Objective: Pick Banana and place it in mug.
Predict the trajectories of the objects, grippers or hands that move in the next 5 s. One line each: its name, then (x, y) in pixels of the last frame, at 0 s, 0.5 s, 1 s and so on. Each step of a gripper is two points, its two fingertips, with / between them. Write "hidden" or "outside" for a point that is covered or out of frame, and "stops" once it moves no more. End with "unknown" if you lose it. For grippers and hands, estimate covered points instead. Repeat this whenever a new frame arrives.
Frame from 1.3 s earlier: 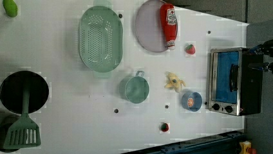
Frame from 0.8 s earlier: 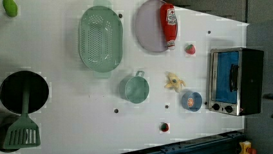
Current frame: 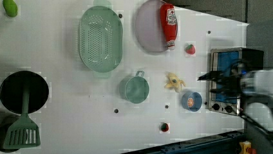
yellow peeled toy banana: (174, 82) (174, 82) (174, 82) (173, 79) (177, 80) (199, 83) (230, 81) (203, 88) (161, 93) (140, 95) (139, 94)
black robot gripper: (197, 80)/(210, 91) (179, 81)/(192, 90) (170, 81)/(181, 88) (169, 81)/(177, 85) (173, 82)/(179, 85) (194, 86)/(199, 89) (224, 84)/(230, 86) (197, 90)/(201, 93) (157, 94)/(157, 97) (142, 91)/(143, 98) (150, 82)/(157, 95)

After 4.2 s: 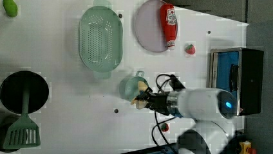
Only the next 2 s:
black robot gripper: (137, 96)/(136, 100) (146, 87)/(150, 97) (154, 78)/(164, 94) outside outside

